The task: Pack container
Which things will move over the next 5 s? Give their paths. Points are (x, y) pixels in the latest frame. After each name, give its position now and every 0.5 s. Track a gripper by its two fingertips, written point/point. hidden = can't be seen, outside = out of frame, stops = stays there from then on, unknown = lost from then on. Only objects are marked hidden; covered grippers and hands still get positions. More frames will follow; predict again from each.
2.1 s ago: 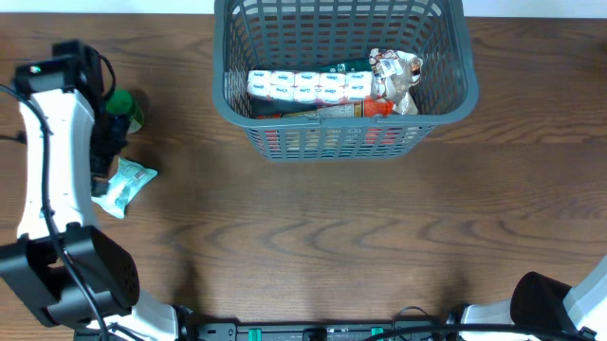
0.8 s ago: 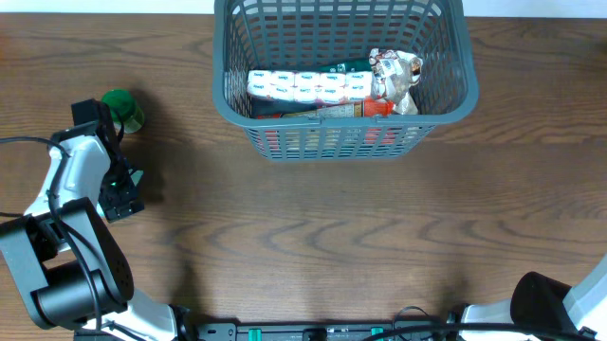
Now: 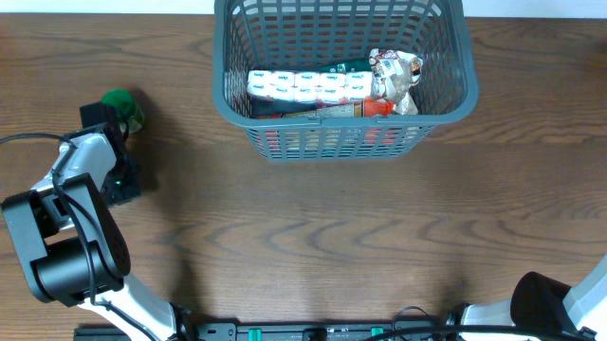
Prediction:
light teal packet: hidden (104, 142) (57, 33) (213, 12) (290, 13) (300, 28) hidden hidden (285, 64) stops
robot's left gripper: (120, 194)/(119, 191) (120, 135)/(119, 131) (83, 31)/(83, 27) (228, 2)/(231, 2) (294, 1)/(298, 2) (290, 56)/(293, 57) (283, 45)/(322, 70) outside/(251, 14) (66, 12)/(135, 6) (67, 45)/(119, 31) (88, 65)/(134, 52)

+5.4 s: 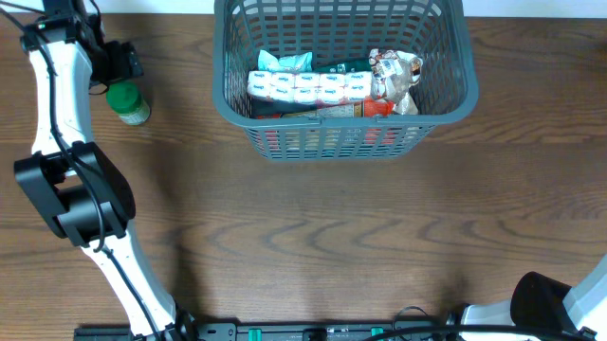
green-lidded jar: (128, 103) (128, 103) (128, 103) (130, 103) (132, 103) (132, 103) hidden hidden hidden (340, 47) hidden
robot's left gripper: (91, 86)/(134, 72) (97, 98)/(138, 84) (114, 103)/(154, 91) (119, 109)/(156, 97) (122, 108)/(148, 100) (122, 108)/(147, 100) (80, 38)/(111, 29) outside (335, 14)/(358, 39) (339, 46)/(360, 65) (332, 35)/(366, 66)

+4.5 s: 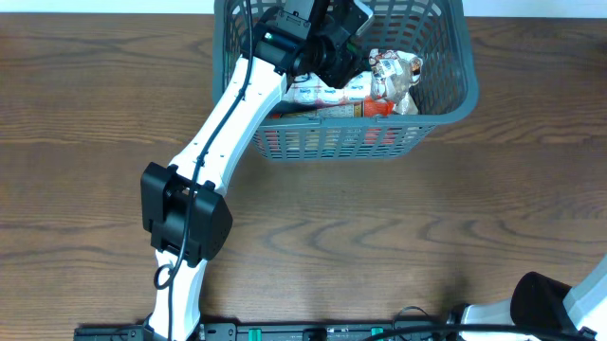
green-lidded jar: (340, 47) hidden (309, 58) stops
robot's left gripper: (339, 46)/(360, 65) (332, 35)/(366, 66) outside outside outside outside outside/(73, 124) (66, 203)/(135, 187) (111, 198)/(165, 182) (114, 205)/(166, 189) (126, 203)/(174, 188)

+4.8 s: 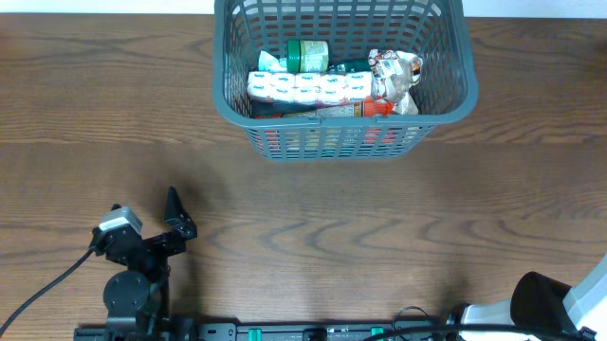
robot's left gripper: (123, 205)/(172, 189) (131, 205)/(178, 190) (133, 201)/(183, 191) (134, 198)/(188, 193) stops
robot's right gripper: outside outside outside outside outside outside outside (501, 157)/(561, 172) (454, 170)/(504, 176) (447, 177)/(497, 183) (435, 184)/(486, 185)

